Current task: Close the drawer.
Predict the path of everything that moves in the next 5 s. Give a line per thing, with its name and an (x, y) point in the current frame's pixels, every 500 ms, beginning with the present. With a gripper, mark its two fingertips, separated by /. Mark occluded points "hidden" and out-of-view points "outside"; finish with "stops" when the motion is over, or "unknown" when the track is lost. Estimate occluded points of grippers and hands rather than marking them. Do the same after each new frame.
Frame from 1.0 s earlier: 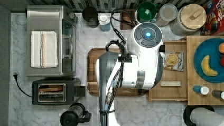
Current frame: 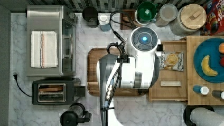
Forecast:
wooden drawer with black handle: (168, 71) (168, 71) (168, 71) (168, 71) (168, 71) (168, 71) (168, 71) (173, 71) (180, 71) (191, 71) (202, 70)
bag of potato chips: (168, 61) (168, 61) (168, 61) (168, 61) (168, 61) (168, 61) (168, 61) (174, 61) (181, 61) hidden hidden
pale rectangular block: (171, 84) (171, 84) (171, 84) (171, 84) (171, 84) (171, 84) (171, 84) (176, 84) (184, 84) hidden hidden
gripper: (135, 59)/(128, 53) (134, 68)/(120, 60) (129, 66)/(123, 64) (122, 64)/(119, 63) (121, 64)/(118, 64) (128, 73)/(125, 73) (137, 75)/(135, 76) (144, 75)/(141, 75) (151, 69)/(148, 69) (166, 67)/(164, 68) (174, 65)/(171, 66)

